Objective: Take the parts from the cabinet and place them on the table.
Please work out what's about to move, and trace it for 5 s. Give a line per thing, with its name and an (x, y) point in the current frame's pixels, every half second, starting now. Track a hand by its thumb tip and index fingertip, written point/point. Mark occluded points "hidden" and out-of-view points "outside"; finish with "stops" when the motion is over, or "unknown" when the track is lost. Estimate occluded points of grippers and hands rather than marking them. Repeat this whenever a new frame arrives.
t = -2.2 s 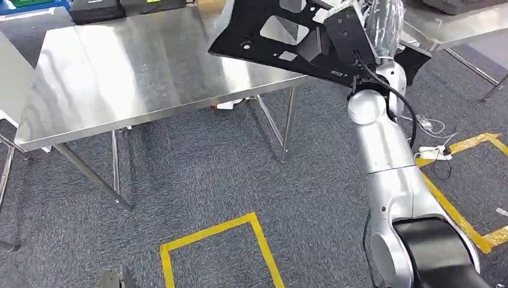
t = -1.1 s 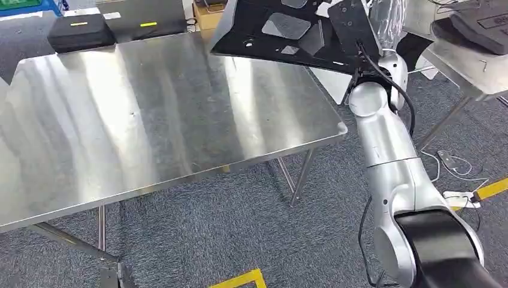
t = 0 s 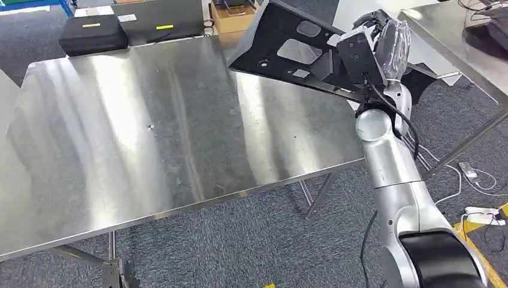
black plastic license plate bracket: (329, 57) (329, 66) (315, 103) (272, 133) (239, 135) (235, 125) (232, 102) (260, 91) (290, 83) (294, 81) (304, 83)
right robot hand: (349, 46)/(355, 24) (339, 54)/(342, 33) (310, 95)/(313, 75) (262, 129)/(264, 108) (231, 131)/(233, 108) (230, 120)/(234, 97) (242, 98)/(249, 76) (278, 90)/(289, 69) (314, 87)/(326, 67) (321, 87)/(333, 68) (328, 89)/(344, 70)

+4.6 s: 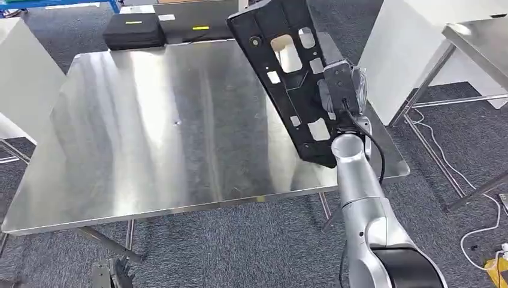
black plastic license plate bracket: (295, 81) (306, 84) (326, 99) (348, 130) (322, 134) (306, 130) (301, 130) (308, 130) (308, 127) stops
right robot hand: (322, 88)/(335, 68) (329, 89)/(346, 70) (336, 101)/(347, 80) (336, 118)/(346, 92) (318, 123)/(332, 84) (313, 122)/(327, 86) (302, 127)/(309, 100) (310, 124)/(325, 95) (326, 104)/(349, 71) (341, 84)/(374, 48) (287, 112)/(334, 74)

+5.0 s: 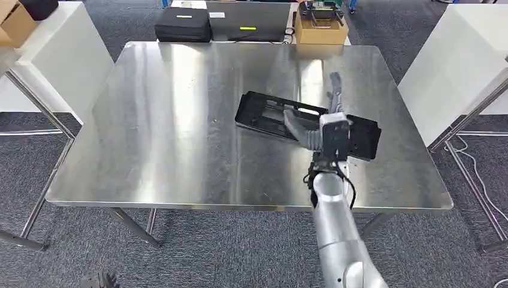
black plastic license plate bracket: (307, 125) (307, 125) (302, 122) (298, 113) (295, 99) (298, 86) (301, 73) (307, 60) (317, 45) (314, 33) (322, 19)
right robot hand: (287, 112)/(334, 74) (257, 149)/(301, 105) (252, 179)/(293, 136) (263, 188)/(304, 149) (282, 196)/(325, 160) (284, 207)/(323, 178) outside outside outside outside outside

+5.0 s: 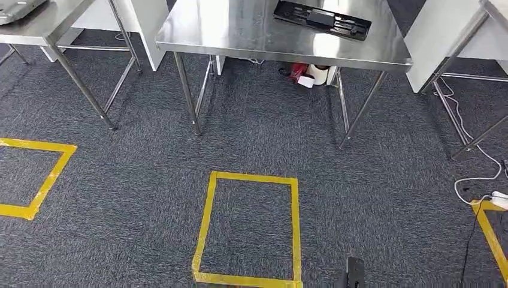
black plastic license plate bracket: (322, 19) (317, 14) (313, 8) (308, 2) (309, 3) (310, 3) (291, 3) (240, 2) (189, 1) (133, 3) (77, 10)
human hand on the left: outside outside outside outside outside outside outside (441, 162)/(453, 176) (415, 144)/(427, 156) (372, 122)/(382, 132) (335, 108)/(345, 116)
human hand on the right: outside outside outside outside outside outside outside outside outside (500, 216)/(484, 222) (470, 190)/(456, 195)

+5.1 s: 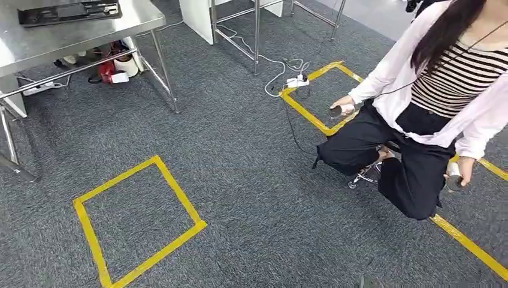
black plastic license plate bracket: (70, 11) (15, 34) (2, 38) hidden hidden hidden hidden hidden hidden hidden hidden
human hand on the left: (331, 107)/(341, 115) (294, 104)/(299, 115) (276, 105)/(282, 114) (229, 102)/(234, 111) (203, 107)/(208, 114) (161, 119)/(167, 125) (123, 134)/(130, 139) (87, 150)/(95, 154) (50, 167)/(59, 171) (11, 205)/(16, 196) outside
human hand on the right: (463, 185)/(450, 189) (409, 152)/(399, 158) (381, 139)/(372, 145) (329, 116)/(322, 123) (300, 110)/(295, 117) (257, 106)/(251, 112) (221, 108)/(215, 113) (189, 111)/(182, 116) (157, 116)/(149, 120) (115, 132)/(106, 136) (79, 147)/(68, 153)

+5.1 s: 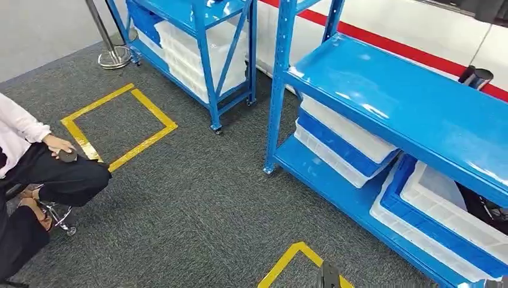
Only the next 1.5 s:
human hand on the right: (71, 151)/(60, 157) (22, 184)/(9, 193) outside outside

